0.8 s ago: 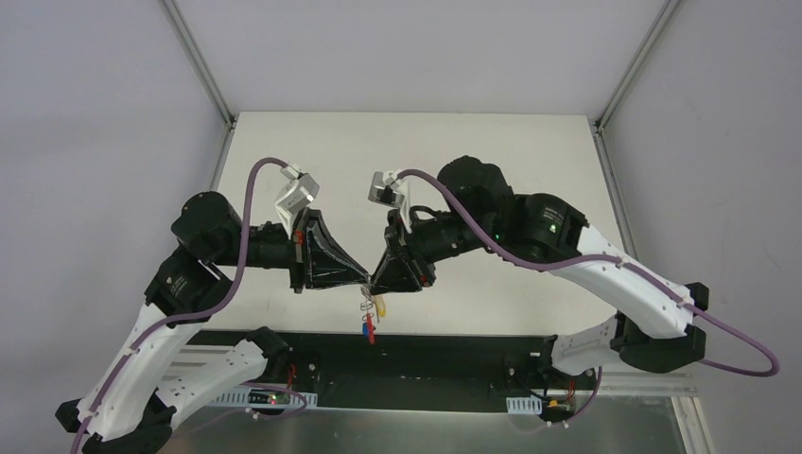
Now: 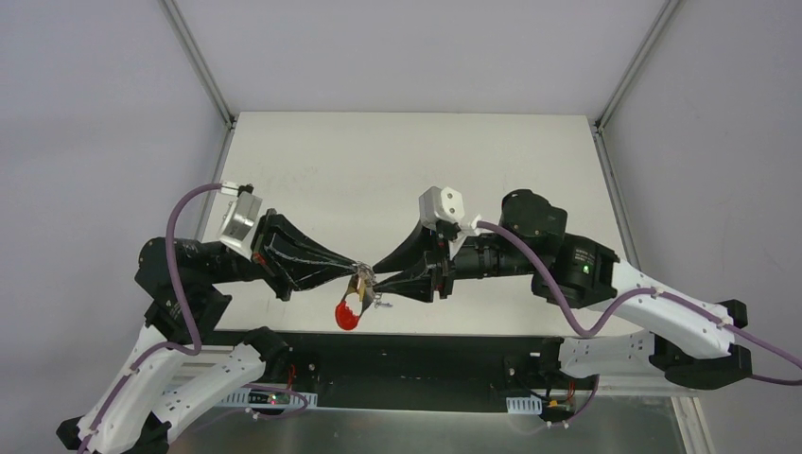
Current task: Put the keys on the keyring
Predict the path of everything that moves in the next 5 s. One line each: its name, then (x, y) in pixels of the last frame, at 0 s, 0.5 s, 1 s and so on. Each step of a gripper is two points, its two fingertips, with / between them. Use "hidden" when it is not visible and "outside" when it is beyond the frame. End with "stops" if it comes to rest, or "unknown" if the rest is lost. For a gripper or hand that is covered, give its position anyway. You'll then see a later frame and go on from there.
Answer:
metal keyring with red handle: (355, 297) (353, 299) (357, 301) (356, 297) (355, 301) (375, 295) (402, 285) (415, 252) (423, 239) (424, 225) (428, 228)
key with blue tag: hidden (366, 324) (353, 317) (357, 297) (364, 312) (378, 305) (393, 287) (417, 260) (430, 238) (438, 234) hidden
key with yellow tag: (362, 286) (362, 284) (359, 280) (355, 280) (361, 283) (382, 280) (406, 275) (422, 242) (431, 228) (430, 231) (424, 233)
robot's left gripper: (357, 264)/(357, 265) (355, 262)/(355, 263) (353, 263)/(352, 264) (350, 263)/(349, 264) (350, 263)/(349, 267) (333, 263)/(333, 283) (334, 258)/(337, 278) (335, 255)/(340, 274) (344, 248)/(351, 265) (348, 246)/(356, 261) (350, 246)/(358, 260)
robot's right gripper: (372, 285)/(372, 270) (363, 283)/(362, 273) (353, 270)/(353, 262) (352, 266)/(352, 266) (352, 262)/(352, 262) (383, 279)/(383, 279) (405, 265)/(406, 265) (418, 229)/(418, 229) (429, 208)/(430, 208) (421, 204)/(421, 204) (413, 228)/(413, 228)

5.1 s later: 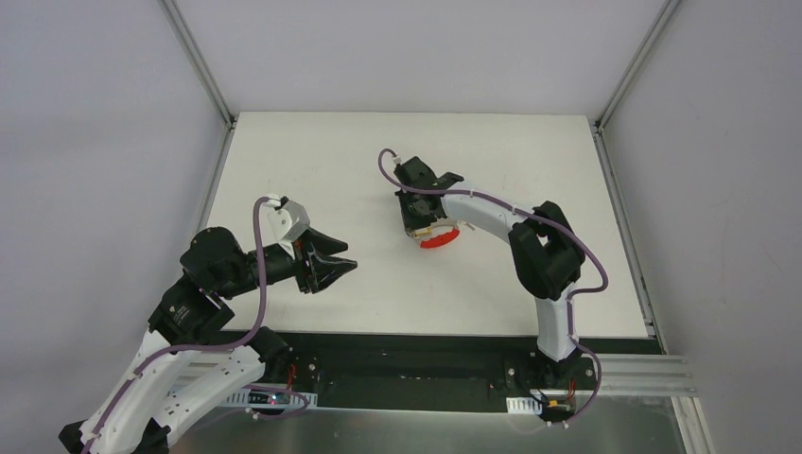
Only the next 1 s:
robot's left gripper: (350, 246)/(358, 261) (352, 244)/(360, 259) (338, 223)/(366, 251)
robot's right gripper: (410, 229)/(410, 228) (402, 229)/(426, 225) (420, 189)/(458, 183)

